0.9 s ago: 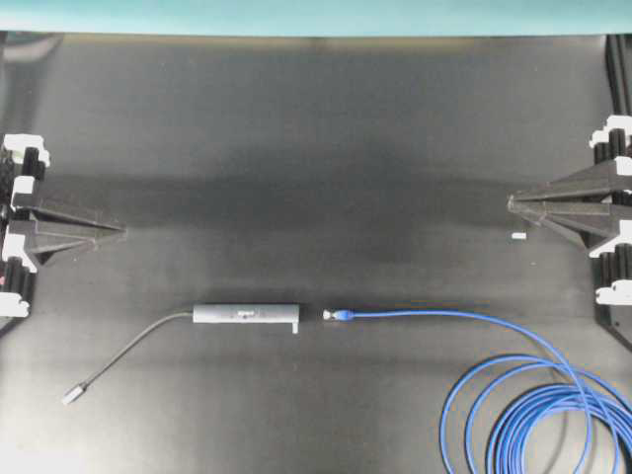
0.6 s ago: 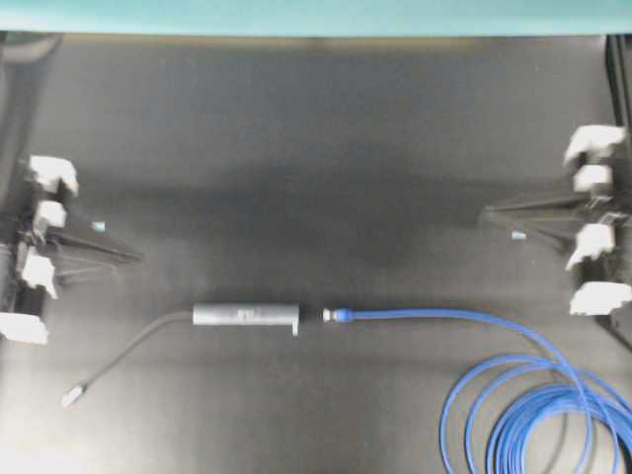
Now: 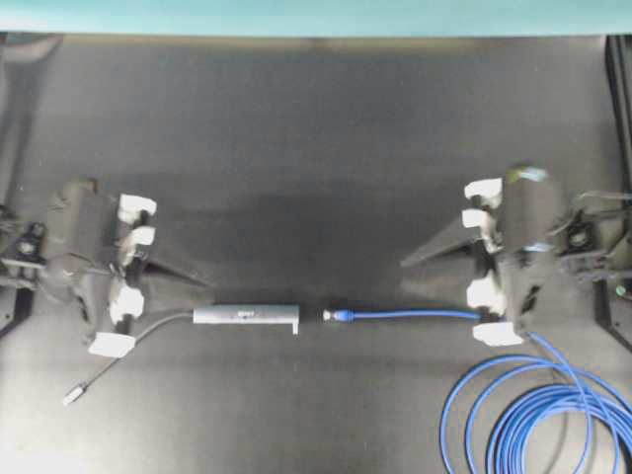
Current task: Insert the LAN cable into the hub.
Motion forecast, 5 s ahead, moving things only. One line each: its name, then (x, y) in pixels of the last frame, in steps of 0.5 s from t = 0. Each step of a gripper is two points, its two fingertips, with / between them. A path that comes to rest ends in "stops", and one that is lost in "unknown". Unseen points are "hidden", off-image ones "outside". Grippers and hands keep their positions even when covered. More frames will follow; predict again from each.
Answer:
silver USB hub: (246, 314) (246, 314) (246, 314) (246, 314) (243, 311) (238, 304) (234, 302) (234, 302) (238, 301) (248, 300) (247, 298)
blue LAN cable plug: (339, 315) (339, 315) (339, 315) (339, 315) (339, 315) (339, 315) (339, 315) (340, 318) (335, 309) (321, 304) (320, 301)
robot's left gripper: (227, 268)/(222, 301) (238, 269)/(232, 323) (251, 280)/(246, 330) (263, 290)/(259, 334) (262, 299)/(260, 321) (262, 287)/(261, 311) (256, 287)/(255, 311) (256, 287)/(255, 311) (260, 287)/(259, 310) (271, 285)/(268, 310) (269, 284)/(267, 308)
robot's right gripper: (398, 293)/(396, 252) (385, 311)/(383, 242) (384, 310)/(384, 244) (382, 309)/(384, 244) (378, 315)/(380, 251) (365, 338)/(363, 278) (346, 343)/(345, 288) (350, 328)/(350, 312) (340, 318)/(340, 302) (323, 313)/(324, 296) (322, 310)/(323, 293)

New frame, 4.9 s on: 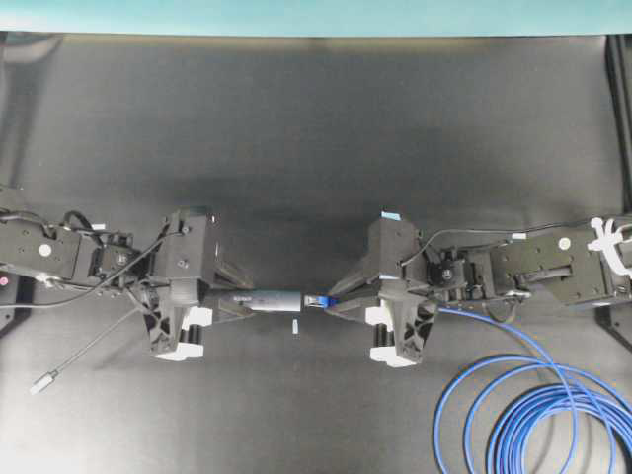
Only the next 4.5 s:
silver USB hub: (247, 299) (248, 295) (251, 298) (255, 301) (258, 303) (260, 304) (262, 305) (263, 303) (265, 299) (248, 300)
blue LAN cable plug: (320, 301) (318, 301) (318, 303) (318, 306) (317, 308) (316, 309) (315, 310) (317, 310) (323, 304) (302, 304)
robot's left gripper: (269, 285)/(267, 309) (271, 281)/(269, 306) (273, 282)/(271, 306) (282, 285)/(280, 310) (284, 287)/(282, 311) (285, 288)/(282, 312) (294, 288)/(291, 312) (293, 287)/(291, 312) (292, 286)/(290, 310) (275, 287)/(273, 310)
robot's right gripper: (322, 310)/(323, 293) (320, 310)/(321, 294) (320, 310)/(320, 294) (318, 312)/(318, 296) (312, 314)/(312, 297) (308, 314)/(308, 298) (308, 315)/(308, 299) (310, 315)/(310, 299) (312, 335)/(312, 283) (347, 343)/(347, 280)

